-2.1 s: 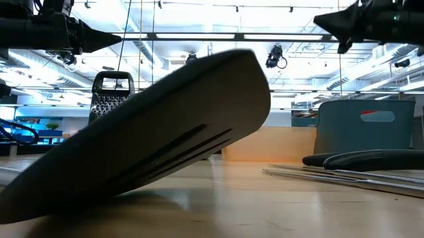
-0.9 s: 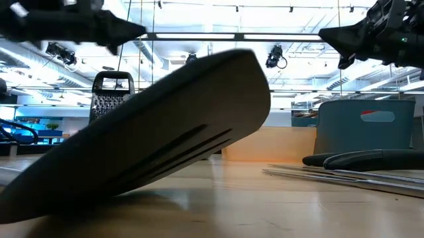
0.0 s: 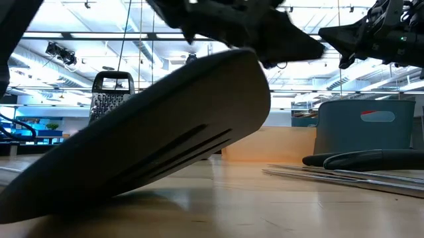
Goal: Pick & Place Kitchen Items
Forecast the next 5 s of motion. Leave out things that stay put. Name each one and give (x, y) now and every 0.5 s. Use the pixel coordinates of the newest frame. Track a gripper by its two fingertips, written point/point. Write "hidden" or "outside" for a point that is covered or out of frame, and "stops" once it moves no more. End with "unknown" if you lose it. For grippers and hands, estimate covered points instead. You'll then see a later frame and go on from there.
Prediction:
black serving spoon: (394, 161) (394, 161) (394, 161) (394, 160) (394, 160) (385, 120) (371, 71) (310, 24) (233, 6) (232, 7) (259, 35)
black-handled utensil: (371, 159) (371, 159) (371, 159) (371, 159) (371, 159) (364, 158) stops
robot's left gripper: (324, 55)/(326, 51) (401, 111)/(414, 111) (399, 136)/(408, 144) (370, 166)/(377, 175) (374, 169)/(376, 175) (350, 131)/(351, 135) (319, 84)/(315, 85) (267, 29)/(262, 26) (216, 24)/(213, 22) (209, 16)/(210, 14) (224, 46)/(224, 48)
robot's right gripper: (318, 32)/(318, 33) (318, 35)/(317, 35) (317, 35)/(317, 36) (317, 36)/(317, 36) (317, 36)/(317, 36) (318, 35)/(317, 35) (319, 31)/(319, 31) (320, 30)/(319, 30) (323, 21)/(322, 22) (328, 15)/(328, 16) (327, 17)/(326, 17)

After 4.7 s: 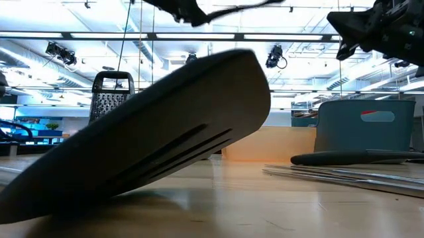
black serving spoon: (238, 8) (273, 53) (289, 83) (301, 96) (316, 112) (322, 117) (322, 120) (321, 124) (322, 126) (324, 135) (329, 136)
gray-blue plastic basket: (364, 131) (364, 131) (364, 131) (364, 131) (364, 131) (366, 131) (368, 131) (368, 131) (370, 131) (372, 130) (374, 130)
robot's left gripper: (210, 21)/(212, 20) (235, 51)/(235, 54) (251, 65)/(248, 71) (266, 71)/(263, 78) (278, 94)/(275, 100) (283, 94)/(280, 101) (285, 85)/(282, 92) (287, 103)/(284, 109) (290, 97)/(284, 109) (284, 75)/(279, 85) (267, 57)/(263, 63)

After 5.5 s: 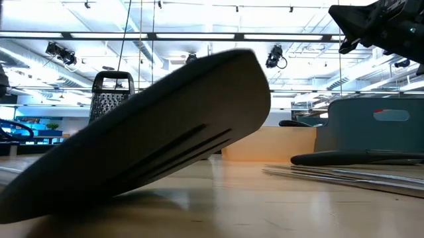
robot's left gripper: outside outside outside (91, 2)/(91, 2) (108, 23)/(108, 23) (117, 50)/(117, 50) (118, 67)/(118, 67) (118, 66)/(118, 66) (108, 41)/(108, 41) outside (114, 28)/(110, 25)
robot's right gripper: (330, 10)/(329, 10) (329, 10)/(329, 10) (329, 10)/(329, 10) (327, 16)/(326, 16) (324, 21)/(324, 21) (323, 22)/(323, 22) (323, 23)/(323, 23) (323, 24)/(322, 24) (323, 24)/(322, 24) (322, 25)/(322, 26) (322, 28)/(321, 28)

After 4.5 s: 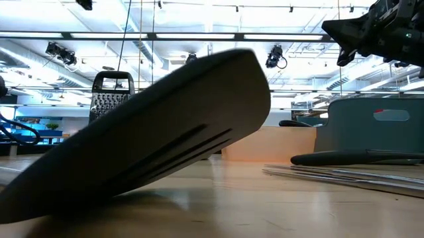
black slotted spatula: (136, 139) (136, 139) (136, 139) (136, 139) (136, 139) (136, 139) (136, 145) (136, 98) (61, 8) (99, 28) (136, 49)
robot's left gripper: outside (114, 28)/(110, 25) (57, 64)/(11, 51) outside outside outside outside outside (86, 13)/(78, 16) outside (133, 20)/(130, 24)

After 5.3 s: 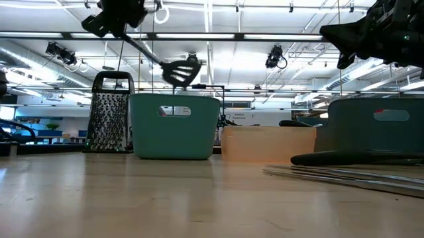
black slotted spatula: (159, 61) (191, 32) (156, 13) (163, 31) (172, 54) (182, 74) (179, 88) (167, 101) (162, 110) (161, 118) (162, 120)
green plastic basket: (174, 126) (174, 126) (174, 126) (174, 126) (174, 126) (174, 126) (174, 126) (173, 126) (165, 125) (160, 124) (160, 124)
robot's left gripper: (122, 32)/(118, 36) (158, 31)/(156, 35) (128, 24)/(126, 27) (129, 42)/(127, 45) (147, 42)/(144, 47) (163, 60)/(160, 65) (164, 74)/(160, 78) (161, 82)/(156, 86) (157, 91)/(151, 94) (158, 95)/(149, 100) (156, 75)/(151, 78)
robot's right gripper: (320, 30)/(320, 31) (319, 30)/(319, 31) (319, 31)/(319, 31) (319, 30)/(319, 30) (316, 34)/(316, 34) stops

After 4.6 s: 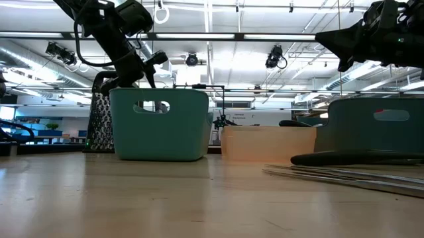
robot's left gripper: (157, 95)/(149, 100) (159, 62)/(154, 65) (161, 23)/(159, 23) (163, 83)/(152, 84) (163, 102)/(151, 105) (163, 72)/(152, 66) (152, 92)/(139, 86) (161, 105)/(148, 99) (162, 107)/(155, 105) (167, 108)/(166, 108) (172, 110)/(172, 110)

